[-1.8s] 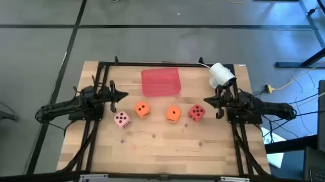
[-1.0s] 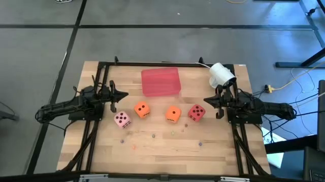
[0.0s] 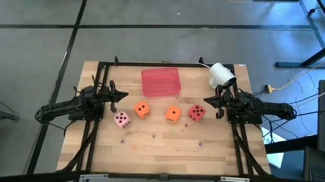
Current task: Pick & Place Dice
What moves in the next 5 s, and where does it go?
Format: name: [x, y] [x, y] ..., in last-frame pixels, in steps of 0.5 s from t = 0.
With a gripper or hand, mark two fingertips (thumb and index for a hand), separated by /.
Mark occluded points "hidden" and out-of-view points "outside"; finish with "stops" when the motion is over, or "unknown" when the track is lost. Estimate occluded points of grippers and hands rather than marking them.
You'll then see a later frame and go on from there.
robot's left gripper: [129, 95]/[129, 95] [129, 95]/[129, 95] [129, 95]/[129, 95] [129, 95]/[129, 95] [129, 95]/[129, 95] [129, 95]/[129, 95] [129, 95]/[129, 95] [129, 95]/[129, 95] [127, 92]/[127, 94] [136, 92]/[136, 95] [131, 101]/[132, 104]
robot's right gripper: [204, 100]/[204, 99] [204, 100]/[204, 99] [204, 100]/[204, 99] [204, 100]/[204, 99] [204, 100]/[204, 99] [204, 100]/[204, 99] [205, 99]/[205, 98] [205, 98]/[205, 97] [207, 91]/[208, 90] [209, 90]/[209, 88] [207, 90]/[209, 86]

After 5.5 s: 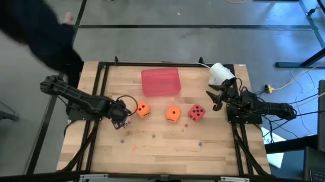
large pink die: [122, 120] [122, 120] hidden hidden [122, 110] [122, 109] [121, 107] [122, 107] [122, 108] hidden hidden
passerby's hand: [69, 13]/[72, 17] outside outside outside [229, 3]/[225, 7] [254, 14]/[251, 17] [286, 37]/[282, 40] outside outside outside outside
robot's left gripper: [115, 114]/[118, 119] [120, 116]/[122, 121] [118, 124]/[121, 129] [122, 112]/[125, 117] [121, 110]/[124, 115] [121, 108]/[124, 113] [122, 110]/[122, 111] [126, 110]/[126, 110] [122, 111]/[122, 112] [121, 105]/[122, 113] [123, 102]/[123, 112]

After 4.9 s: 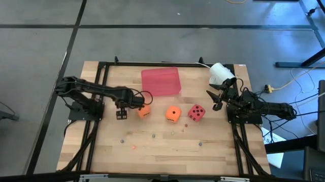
large pink die: hidden hidden hidden hidden [121, 103] [121, 102] [121, 101] [121, 101] [121, 101] [124, 93] [131, 87]
robot's left gripper: [122, 100]/[122, 111] [123, 100]/[124, 110] [123, 98]/[124, 109] [125, 99]/[127, 109] [123, 100]/[125, 111] [122, 96]/[123, 108] [120, 97]/[121, 109] [121, 99]/[122, 109] [120, 98]/[122, 108] [124, 88]/[124, 99] [146, 72]/[147, 84]
robot's right gripper: [207, 91]/[210, 84] [207, 91]/[210, 84] [207, 91]/[210, 84] [207, 91]/[210, 84] [207, 91]/[210, 84] [207, 92]/[209, 86] [203, 94]/[205, 87] [197, 94]/[199, 88] stops

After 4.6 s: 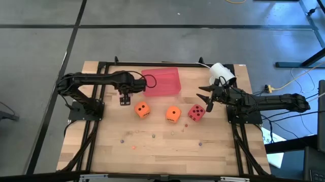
large pink die: [125, 90] [133, 86] [141, 82] [147, 79] [148, 79] [149, 80] [150, 80] [149, 79] stops
robot's left gripper: [126, 84]/[127, 96] [148, 70]/[150, 82] [147, 73]/[147, 83] [146, 72]/[146, 82] [147, 70]/[147, 81] [148, 68]/[148, 80] [150, 73]/[150, 84] [147, 70]/[147, 82] [148, 73]/[147, 85] [147, 71]/[146, 82] [143, 71]/[146, 84]

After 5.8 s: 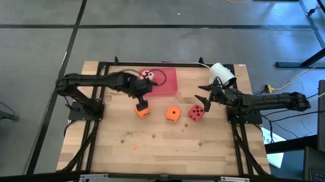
large orange die: [142, 109] [142, 109] [142, 109] [142, 109] [143, 110] [143, 110] [145, 110] [148, 103] [150, 92] [148, 89] [146, 88]
robot's left gripper: [142, 89]/[147, 102] [136, 98]/[144, 108] [141, 101]/[149, 110] [141, 102]/[146, 113] [140, 104]/[145, 115] [141, 104]/[145, 115] [141, 105]/[144, 115] [149, 94]/[151, 105] [147, 77]/[148, 89] [145, 78]/[146, 89] [145, 80]/[145, 92]

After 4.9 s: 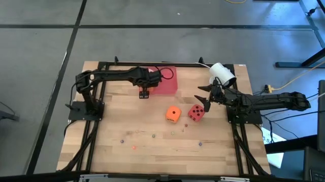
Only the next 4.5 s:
robot's right gripper: [195, 95]/[198, 87] [195, 95]/[198, 87] [195, 95]/[198, 87] [194, 96]/[197, 88] [194, 96]/[197, 88] [194, 96]/[197, 88] [194, 93]/[196, 87] [183, 87]/[183, 87] [164, 88]/[164, 88] [150, 90]/[150, 90]

